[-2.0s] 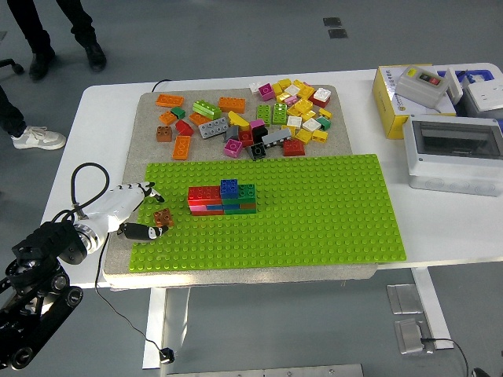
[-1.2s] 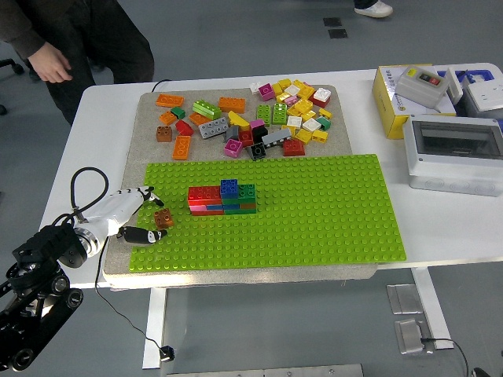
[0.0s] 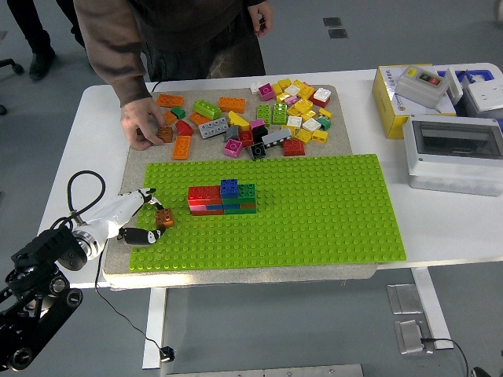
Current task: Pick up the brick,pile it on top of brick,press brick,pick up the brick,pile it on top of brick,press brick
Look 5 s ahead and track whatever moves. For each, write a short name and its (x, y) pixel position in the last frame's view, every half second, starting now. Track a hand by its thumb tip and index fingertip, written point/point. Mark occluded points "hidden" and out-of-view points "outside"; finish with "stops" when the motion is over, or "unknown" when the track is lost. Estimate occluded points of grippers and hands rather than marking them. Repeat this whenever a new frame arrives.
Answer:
brown square brick: (164, 218) (163, 214) (171, 178) (205, 182) (205, 185) (207, 188) (209, 189) (210, 189) stops
brown square brick: (164, 134) (118, 100) (92, 86) (130, 170) (152, 201) (161, 211) stops
red square brick: (184, 128) (184, 128) (184, 128) (184, 128) (184, 128) (184, 128) (184, 128) (181, 123) (165, 126) hidden (165, 193)
left robot hand: (164, 228)/(162, 209) (163, 223)/(160, 205) (171, 188)/(169, 168) (204, 192)/(204, 172) (203, 195)/(203, 175) (205, 197)/(205, 179) (207, 198)/(208, 179) stops
human hand on the left: (164, 126)/(162, 143) (128, 96)/(112, 103) (104, 83)/(85, 90) (137, 163)/(123, 181) (153, 193)/(145, 213) (145, 142)/(130, 157) (161, 96)/(146, 109) (182, 105)/(169, 115) (166, 137)/(154, 146) (160, 176)/(149, 188) (164, 179)/(156, 193)
human hand on the right: (257, 31)/(261, 35) (281, 34)/(283, 39) (294, 50)/(296, 55) (274, 28)/(276, 33) (265, 23)/(266, 27) (277, 33)/(279, 37) (298, 39)/(299, 44) (288, 33)/(289, 38) (272, 25)/(272, 30) (265, 16)/(265, 21) (264, 12)/(264, 16)

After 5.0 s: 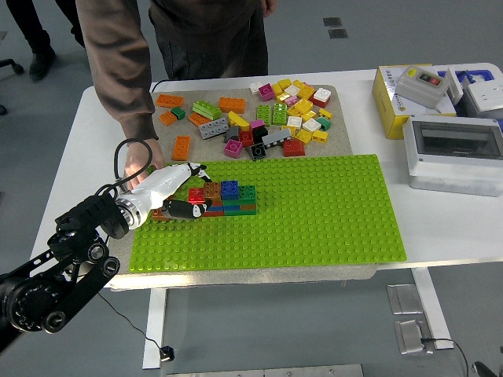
left robot hand: (210, 201)/(211, 182) (211, 201)/(211, 181) (211, 200)/(210, 181) (211, 199)/(210, 180) (211, 198)/(215, 177) (213, 202)/(215, 178) (215, 198)/(213, 171) (212, 192)/(206, 161) (224, 199)/(217, 172) (225, 204)/(217, 181) (224, 207)/(217, 185)
human hand on the left: (164, 179)/(156, 193) (166, 179)/(156, 193) (169, 178)/(160, 192) (168, 178)/(160, 192) (163, 170)/(152, 181) (140, 70)/(125, 81) outside (53, 7)/(50, 14) outside outside outside
human hand on the right: (264, 12)/(264, 16) (265, 13)/(265, 18) (264, 13)/(264, 19) (265, 13)/(266, 19) (268, 16)/(269, 21) (286, 36)/(287, 41) (297, 33)/(300, 38) (162, 49)/(169, 52) (52, 69)/(48, 77) outside outside

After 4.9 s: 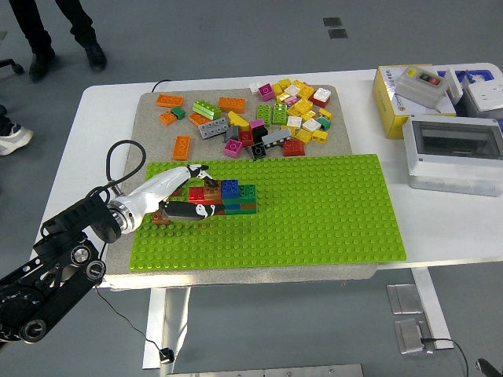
left robot hand: (224, 207)/(216, 185) (226, 205)/(219, 185) (229, 190)/(221, 171) (182, 183)/(174, 163) (162, 190)/(156, 171) (162, 203)/(158, 184) (163, 210)/(161, 191) (162, 213)/(160, 194) (160, 217)/(160, 198) (163, 221)/(163, 196) (166, 222)/(165, 195)

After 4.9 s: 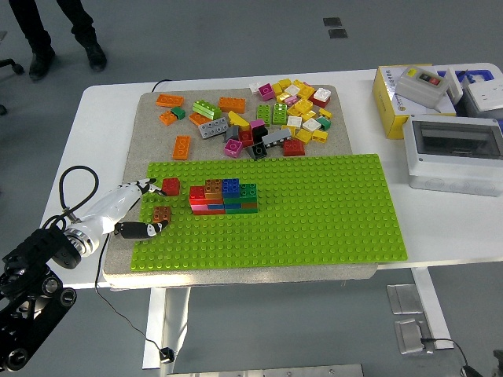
left robot hand: (167, 221)/(166, 195) (165, 223)/(163, 197) (163, 225)/(162, 198) (163, 225)/(161, 199) (158, 221)/(162, 200) (158, 222)/(161, 202) (158, 222)/(161, 204) (156, 222)/(161, 201) (154, 221)/(159, 194) (154, 212)/(154, 182) (154, 201)/(149, 169)

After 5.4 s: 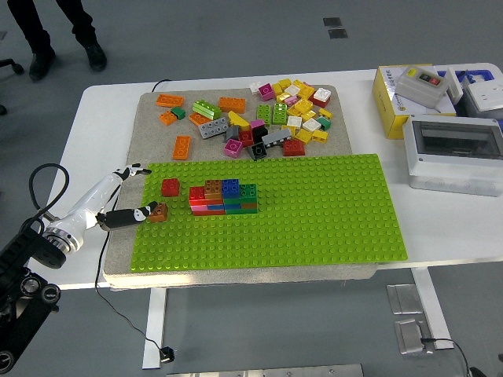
brown square brick: (158, 212) (158, 212) (158, 212) (158, 212) (158, 212) (158, 212) (158, 213) (158, 214) (158, 206) (161, 195) (174, 194)
left robot hand: (156, 203)/(151, 171) (156, 201)/(152, 169) (155, 207)/(152, 177) (155, 213)/(153, 184) (152, 218)/(150, 189) (154, 224)/(153, 196) (158, 225)/(159, 201) (157, 224)/(159, 205) (155, 215)/(160, 196) (158, 204)/(164, 185) (171, 203)/(177, 184)
human hand on the left: outside outside outside outside outside outside outside (62, 69)/(60, 82) (124, 103)/(115, 118) (170, 165)/(155, 181) (173, 176)/(159, 196)

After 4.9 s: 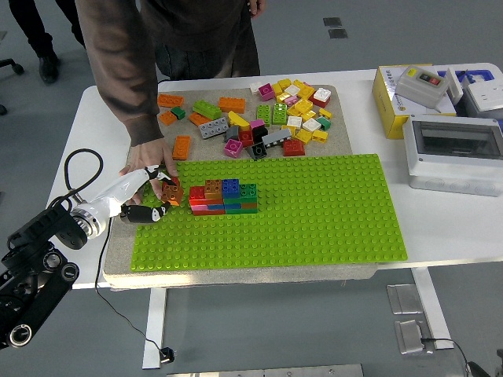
brown square brick: (172, 195) (183, 190) (191, 186) (196, 191) (196, 192) (195, 192) (196, 185) (198, 183) (199, 187) stops
red square brick: (171, 185) (161, 191) (162, 215) (163, 216) stops
red and white brick: (321, 97) (321, 97) (321, 97) (321, 97) (321, 97) (321, 97) (320, 98) (322, 93) (324, 85) (326, 88) (328, 95)
left robot hand: (169, 203)/(175, 185) (180, 199)/(185, 180) (189, 195)/(190, 176) (195, 200)/(195, 180) (197, 201)/(196, 181) (198, 201)/(196, 182) (200, 194)/(196, 174) (202, 191)/(197, 172) (203, 195)/(199, 177) stops
human hand on the left: (176, 177)/(161, 197) (161, 180)/(153, 199) (157, 205)/(155, 225) (162, 206)/(156, 225) (157, 185)/(140, 203) (172, 95)/(156, 110) (159, 38)/(149, 48) (149, 41)/(141, 49) (153, 51)/(148, 59) (152, 57)/(148, 65) (149, 60)/(146, 68)
human hand on the right: (253, 13)/(254, 17) (248, 13)/(249, 17) (245, 13)/(247, 17) (245, 13)/(247, 17) (249, 15)/(251, 19) (285, 40)/(288, 44) (312, 76)/(321, 85) (321, 85)/(333, 97) (322, 77)/(335, 89) (322, 81)/(338, 88) (322, 88)/(342, 92)

